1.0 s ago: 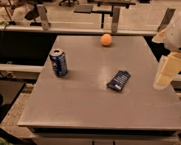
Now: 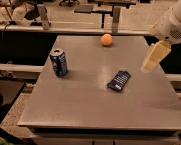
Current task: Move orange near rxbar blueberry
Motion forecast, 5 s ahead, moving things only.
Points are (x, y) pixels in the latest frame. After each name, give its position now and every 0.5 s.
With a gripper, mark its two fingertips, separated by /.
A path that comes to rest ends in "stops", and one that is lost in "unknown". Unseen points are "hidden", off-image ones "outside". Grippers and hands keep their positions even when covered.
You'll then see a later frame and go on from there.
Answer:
orange: (106, 40) (106, 40) (106, 40) (106, 40) (106, 40) (106, 40) (106, 40) (107, 39) (108, 38) (109, 36) (109, 36)
robot gripper: (145, 70)/(147, 59) (130, 59)/(133, 50) (117, 50)/(120, 43) (110, 48)/(113, 41) (105, 47)/(108, 40) (103, 46)/(105, 40) (100, 45)/(103, 39) (102, 43)/(104, 38) (103, 41)/(105, 37) (104, 39)/(106, 35) (104, 39)/(106, 35)

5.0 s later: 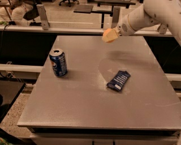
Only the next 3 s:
orange: (109, 36) (107, 47) (107, 57) (110, 64) (110, 67) (109, 68) (108, 70)
robot gripper: (104, 39)/(106, 35) (101, 51)/(103, 46) (102, 61)/(104, 56) (105, 69)/(106, 63) (105, 73)/(107, 66) (104, 74)/(106, 68) (103, 76)/(105, 69)

